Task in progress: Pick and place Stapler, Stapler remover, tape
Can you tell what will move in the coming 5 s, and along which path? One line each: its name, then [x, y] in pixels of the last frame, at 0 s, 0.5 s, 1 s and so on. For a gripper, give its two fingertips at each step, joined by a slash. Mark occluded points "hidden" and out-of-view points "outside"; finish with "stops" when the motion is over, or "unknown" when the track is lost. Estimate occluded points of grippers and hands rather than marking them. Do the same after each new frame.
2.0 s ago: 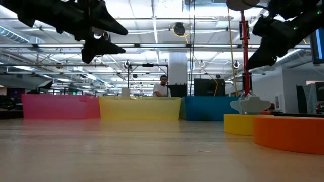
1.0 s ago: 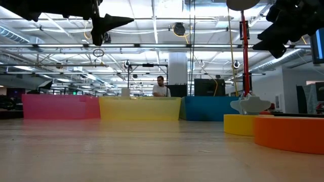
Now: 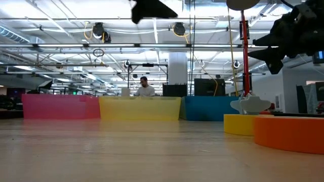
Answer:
robot's left gripper: [178, 15]/outside [227, 44]/[238, 28] [234, 83]/[248, 72] [229, 93]/[239, 86] [228, 106]/[236, 101] [235, 104]/[244, 100] [238, 102]/[242, 100] [241, 102]/[242, 102] [242, 101]/[246, 99] [245, 99]/[248, 97] [245, 99]/[247, 97]
robot's right gripper: [254, 46]/[251, 56] [254, 55]/[251, 64] stops

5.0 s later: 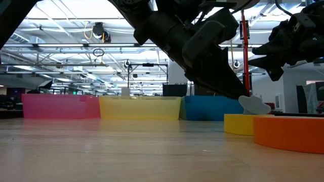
grey staple remover: [254, 105] [254, 104] [253, 105] [253, 105] [253, 105] [253, 105] [253, 105] [254, 104] [255, 104] [252, 103] [204, 80]
robot's left gripper: [245, 99]/[247, 97] [248, 108]/[248, 108] [248, 108]/[248, 108] [244, 95]/[248, 93] [250, 90]/[252, 88] [248, 92]/[249, 91] [232, 89]/[234, 83] [236, 101]/[237, 101] [241, 103]/[241, 104] [244, 102]/[244, 102] [233, 39]/[233, 39]

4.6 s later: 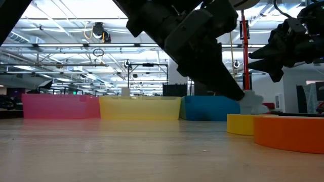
grey staple remover: [252, 103] [192, 75] [132, 47] hidden hidden hidden hidden hidden hidden hidden hidden
robot's left gripper: [242, 97]/[242, 97] [221, 28]/[221, 28] [134, 43]/[134, 43] [79, 78]/[79, 78] [73, 99]/[73, 99] [75, 102]/[75, 102] [73, 102]/[75, 104] [109, 70]/[112, 68] outside [179, 19]/[184, 6] [159, 44]/[165, 31]
robot's right gripper: [250, 60]/[249, 68] [250, 60]/[249, 68] [250, 59]/[249, 68] [250, 59]/[249, 68] [250, 59]/[249, 68] [250, 59]/[249, 68] [250, 59]/[249, 68] [250, 59]/[249, 68] [250, 58]/[249, 69] outside/[267, 4] outside

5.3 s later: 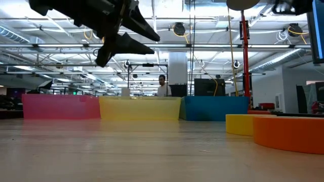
robot's left gripper: [155, 52]/[161, 40] [152, 61]/[159, 51] [150, 66]/[156, 57] [148, 69]/[155, 61] [149, 73]/[155, 66] stops

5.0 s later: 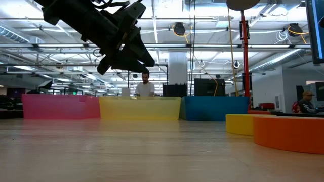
small pink stapler: hidden hidden hidden hidden [240, 2] [221, 3] [202, 3] [188, 6] [180, 12] [133, 44] [88, 74]
robot's left gripper: [149, 72]/[156, 65] [149, 72]/[156, 65] [150, 71]/[157, 63] [161, 55]/[167, 45] [172, 23]/[175, 11] outside outside [190, 3]/outside [182, 21]/[183, 18] [114, 66]/[115, 66] [74, 92]/[75, 93]

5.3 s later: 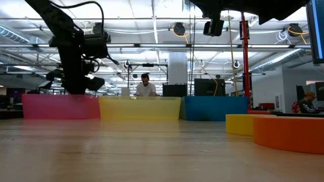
robot's left gripper: [81, 101]/[83, 101] [79, 102]/[80, 102] [70, 107]/[73, 108] [69, 105]/[76, 108] [67, 105]/[80, 109] [99, 78]/[109, 72] [106, 52]/[112, 37] [115, 44]/[120, 27] [115, 49]/[120, 31] [113, 52]/[118, 36] [113, 52]/[118, 36]
robot's right gripper: outside outside outside outside outside outside outside/[250, 10] [292, 30]/[276, 53] [258, 64]/[247, 79] [245, 97]/[236, 104] [247, 123]/[238, 126]

